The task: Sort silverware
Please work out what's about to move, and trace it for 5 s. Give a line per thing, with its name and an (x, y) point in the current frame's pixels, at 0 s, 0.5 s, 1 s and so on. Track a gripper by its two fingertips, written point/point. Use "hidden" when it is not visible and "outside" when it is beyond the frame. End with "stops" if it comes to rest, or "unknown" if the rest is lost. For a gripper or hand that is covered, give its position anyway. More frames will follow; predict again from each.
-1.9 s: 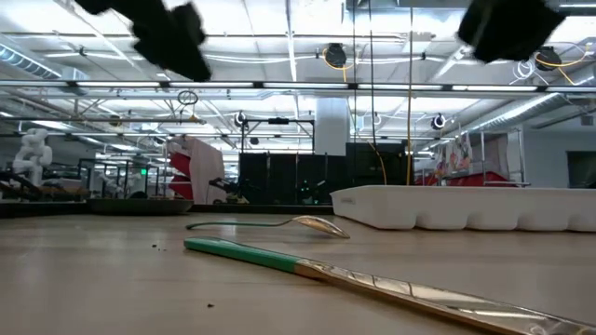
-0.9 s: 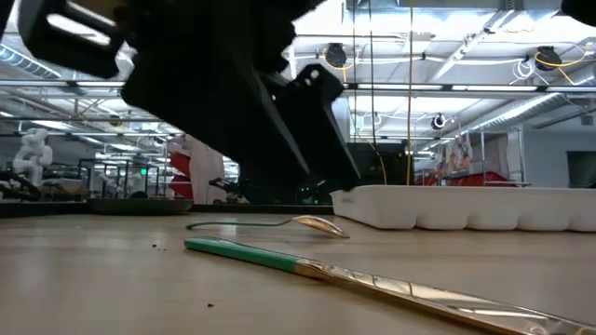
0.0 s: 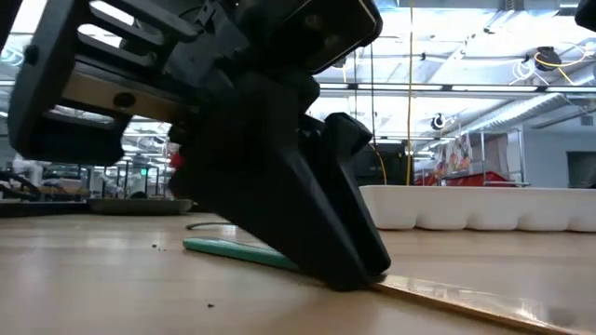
green-handled gold knife: (389, 285) (372, 270) (302, 242) (302, 242) (302, 242) (302, 243) (303, 243) (309, 219) (318, 177) (327, 135) (351, 124)
robot's left gripper: outside (341, 319)/(340, 320) (346, 201)/(346, 201) (317, 174)/(337, 161) (280, 211)/(305, 210) (302, 233)/(329, 234) (287, 299)/(299, 307) (294, 275)/(297, 276) (296, 218)/(299, 218) (329, 150)/(331, 150) (354, 109)/(353, 110)
robot's right gripper: outside outside outside outside/(574, 53) outside/(565, 71) outside/(570, 73) outside outside outside outside outside

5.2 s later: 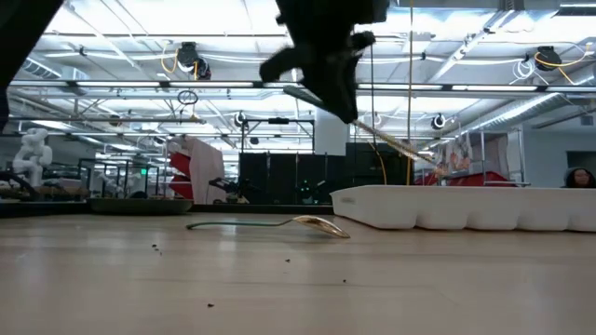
green-handled gold knife: (365, 128) (362, 131) (408, 104) (415, 120) (417, 134) (403, 131) (416, 94) (426, 84) stops
robot's left gripper: (351, 119)/(349, 120) (350, 122)/(348, 123) (388, 94)/(386, 96) (389, 100)/(387, 102) (392, 127)/(390, 129) (381, 124)/(378, 125) (396, 94)/(394, 96) (406, 84)/(403, 86) stops
robot's right gripper: outside outside outside (591, 82)/(594, 98) (523, 109)/(538, 112) (453, 105)/(474, 123) (435, 80)/(443, 111) (416, 77)/(422, 108) (407, 82)/(411, 111) (407, 78)/(408, 93) (412, 84)/(412, 86)

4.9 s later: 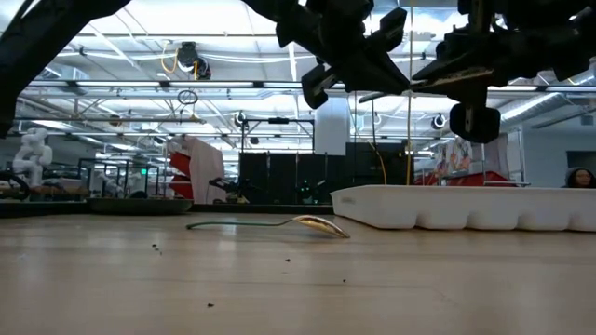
green-handled gold knife: (426, 84) (423, 86) (420, 88) (419, 94) (417, 99) (420, 110) (422, 128) (416, 130) (408, 121) (410, 111) (413, 108)
robot's left gripper: (404, 85)/(402, 87) (404, 85)/(401, 88) (417, 74)/(404, 84) (411, 89)/(400, 97) (404, 101)/(393, 112) (394, 111)/(382, 123) (396, 109)/(384, 121) (379, 36)/(372, 42) outside outside outside
robot's right gripper: (411, 79)/(412, 88) (412, 86)/(412, 86) (411, 83)/(411, 83) (405, 82)/(405, 82) (402, 94)/(402, 94) (405, 105)/(405, 105) (409, 123)/(409, 123) (412, 129)/(412, 129) (403, 124)/(403, 124) (398, 101)/(398, 101) (404, 102)/(404, 102)

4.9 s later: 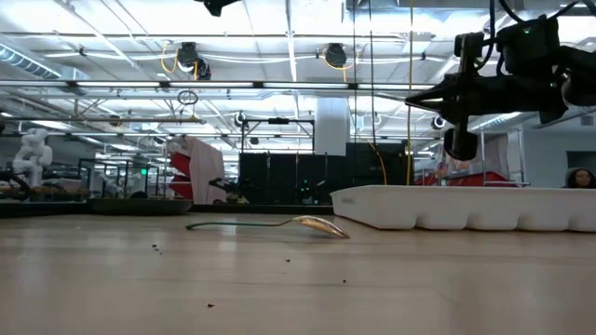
green-handled gold knife: (413, 102) (413, 128) (413, 154) (407, 164) (414, 172) (421, 179) (416, 185) hidden hidden hidden hidden
robot's right gripper: (404, 99)/(404, 99) (401, 124)/(401, 124) (401, 152)/(401, 152) (394, 158)/(394, 158) (405, 166)/(405, 166) (417, 177)/(417, 177) (417, 188)/(417, 188) (406, 195)/(406, 195) (409, 205)/(409, 205) (408, 204)/(409, 205) (391, 173)/(400, 180)

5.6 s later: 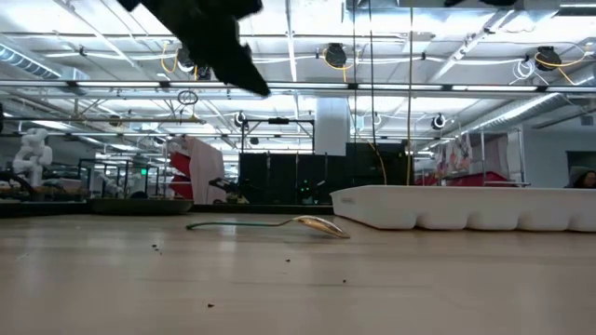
green-handled gold spoon: (269, 225) (269, 225) (269, 225) (269, 225) (258, 217) (309, 75) (309, 13) hidden hidden hidden hidden
robot's left gripper: (269, 90)/(264, 83) (278, 131)/(267, 129) (285, 195)/(273, 197) (290, 245)/(281, 249) (284, 242)/(283, 242) (337, 65)/(336, 64) outside outside outside outside outside
robot's right gripper: outside/(442, 10) (476, 16)/(479, 25) (487, 32)/(490, 40) (495, 22)/(498, 32) (503, 5)/(503, 15) outside outside outside outside outside outside

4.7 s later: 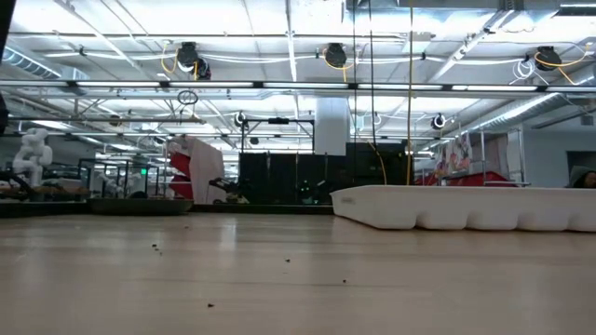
green-handled gold spoon: hidden hidden hidden hidden hidden hidden (386, 25) (395, 110) (364, 140) (363, 160) (371, 181)
robot's left gripper: outside outside outside outside outside outside outside (300, 5)/outside outside outside outside
robot's right gripper: outside outside outside outside outside outside outside (391, 92)/(391, 92) (352, 125)/(352, 125) (366, 151)/(366, 151) (367, 179)/(367, 179)

